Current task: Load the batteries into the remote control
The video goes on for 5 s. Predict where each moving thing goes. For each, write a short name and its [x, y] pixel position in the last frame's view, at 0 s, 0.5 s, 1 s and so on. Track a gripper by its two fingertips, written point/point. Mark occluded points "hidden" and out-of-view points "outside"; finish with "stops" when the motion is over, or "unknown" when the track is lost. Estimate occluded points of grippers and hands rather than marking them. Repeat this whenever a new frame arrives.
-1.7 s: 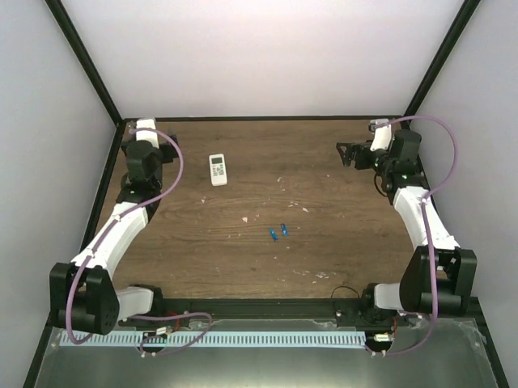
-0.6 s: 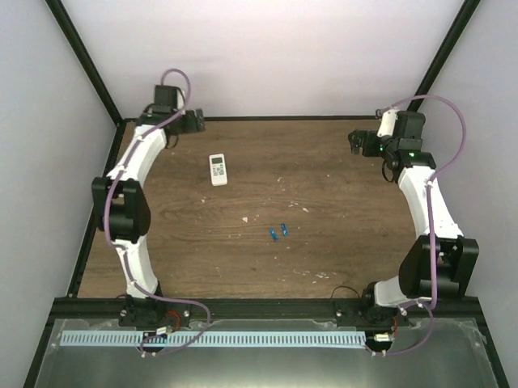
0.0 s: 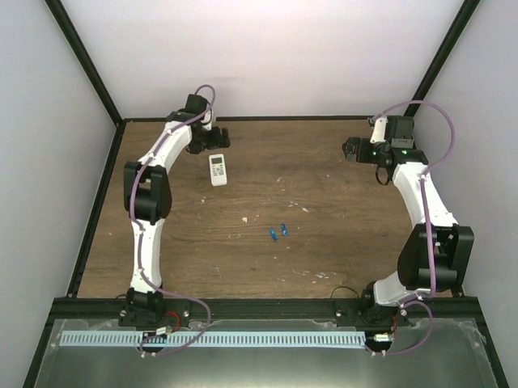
white remote control: [218, 170] [218, 170] [218, 170] [216, 170] [221, 166] [227, 164] [235, 166] stops
robot's left gripper: [203, 148]/[227, 144] [202, 161]/[226, 156] [203, 167]/[228, 165] [204, 168]/[221, 167] [213, 169]/[226, 166] [218, 159]/[229, 152] [231, 166]/[242, 158] stops
robot's right gripper: [345, 146]/[375, 148] [340, 153]/[369, 155] [334, 155]/[363, 158] [334, 156]/[362, 158] [314, 158]/[339, 158] [274, 162]/[291, 159] [249, 173]/[262, 170] [239, 176]/[250, 174] [237, 177]/[245, 175] stops

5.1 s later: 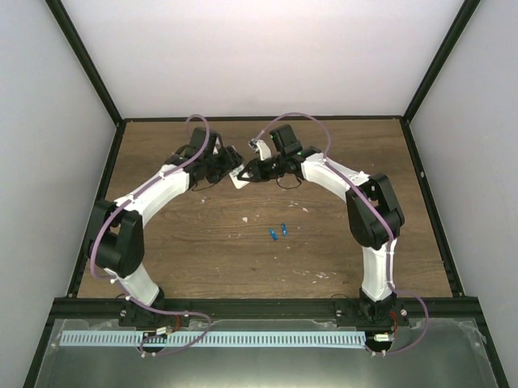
white remote control: [236, 168] [248, 167] [245, 164] [242, 161] [240, 160] [239, 161] [238, 161] [237, 164] [236, 167] [237, 172] [237, 174]
white battery cover: hidden hidden hidden [256, 167] [255, 166] [254, 166] [253, 166] hidden hidden [249, 185] [249, 186]
robot's left gripper: [227, 170]/[243, 158] [197, 161]/[213, 142] [202, 154]/[213, 132] [213, 158]/[221, 137] [219, 158]/[225, 143] [221, 157]/[225, 148] [225, 154]/[227, 150] [227, 158]/[229, 155] [225, 156]/[227, 154] [227, 159]/[229, 158] [229, 161]/[231, 160]
robot's right gripper: [239, 177]/[242, 177] [255, 176]/[258, 175] [269, 157]/[272, 154] [255, 166]/[257, 163] [250, 165]/[252, 162] [248, 167]/[249, 164] [249, 166]/[250, 163] [243, 172]/[255, 155] [234, 182]/[252, 154] [247, 188]/[264, 158] [248, 199]/[261, 169]

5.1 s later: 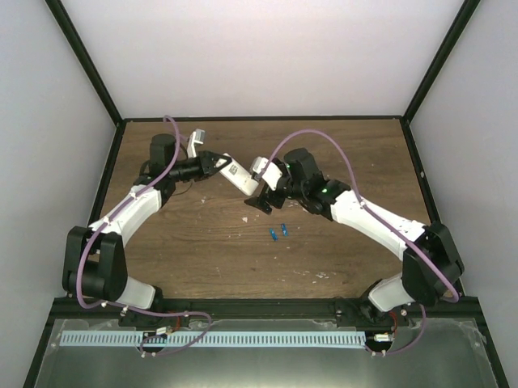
robot's right gripper: [248, 199]/[262, 170] [248, 200]/[259, 178] [247, 198]/[258, 176] [246, 191]/[254, 175] [245, 191]/[252, 175] [249, 201]/[257, 184] [244, 198]/[255, 176] [242, 197]/[252, 176] [241, 193]/[249, 175] [241, 191]/[247, 178] [242, 193]/[248, 180]

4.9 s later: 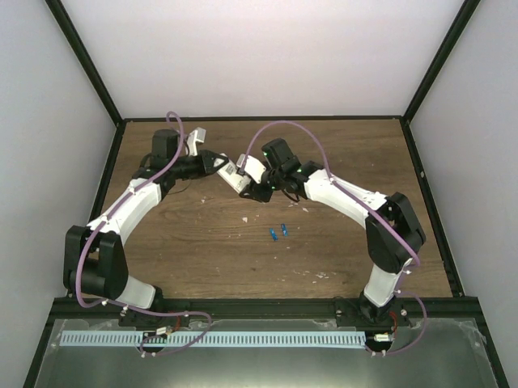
white remote control: [232, 174] [224, 171] [226, 175] [227, 194] [226, 204] [222, 203] [219, 209] [220, 210] [221, 208] [221, 208] [221, 201]
white battery cover: [244, 188] [252, 197] [269, 201] [276, 203] stops
blue battery: [284, 230] [284, 230] [284, 230] [284, 230] [284, 230] [284, 230] [284, 230] [284, 230] [283, 230] [283, 230] [270, 206]
robot's left gripper: [224, 160]/[227, 159] [218, 158]/[221, 157] [217, 160]/[220, 159] [222, 182]/[224, 181] [217, 189]/[219, 189] [209, 193]/[210, 192] [206, 201]/[208, 200] [208, 201]/[209, 199] [210, 201]/[211, 199] [210, 200]/[211, 198] [209, 195]/[209, 193]
robot's right gripper: [242, 193]/[248, 180] [251, 205]/[256, 192] [268, 211]/[276, 200] [274, 209]/[287, 197] [274, 195]/[294, 182] [276, 165]/[303, 154] [282, 210]/[300, 206] [281, 222]/[291, 220] [279, 229]/[285, 227] [282, 228]/[285, 227] [273, 210]/[274, 209]

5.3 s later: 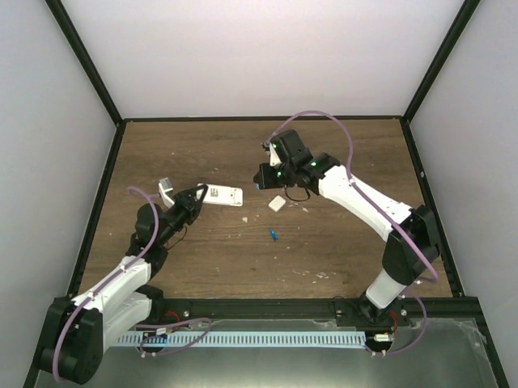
white remote control: [220, 195] [221, 188] [221, 185] stops
blue battery: [257, 183] [249, 183] [242, 181] [238, 182] stops
robot's left gripper: [207, 188]/[207, 186] [208, 182]/[208, 180] [207, 180]/[207, 178] stops
robot's right gripper: [258, 179]/[259, 178] [247, 180]/[248, 180] [242, 176]/[243, 176] [238, 178]/[239, 178] [240, 173]/[241, 173] [239, 175]/[240, 175] [238, 178]/[240, 177] [238, 180]/[241, 180] [235, 178]/[244, 177] [237, 166]/[252, 168] [233, 164]/[246, 169]

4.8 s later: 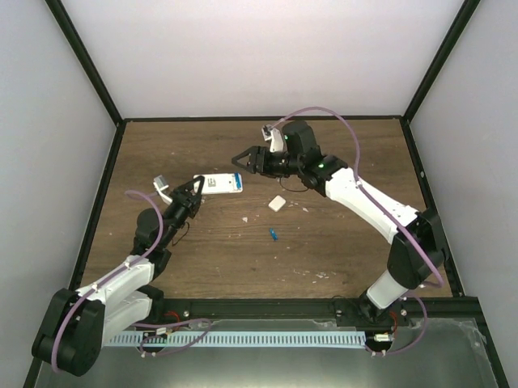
robot's right gripper: [235, 161]/[248, 165] [231, 167]/[243, 172] [233, 170]/[240, 175] [234, 170]/[240, 174] [236, 167]/[240, 172] [236, 169]/[240, 172] [237, 170]/[240, 173] [237, 171]/[240, 173] [238, 171]/[241, 174] [236, 170]/[240, 174] [234, 168]/[239, 172]

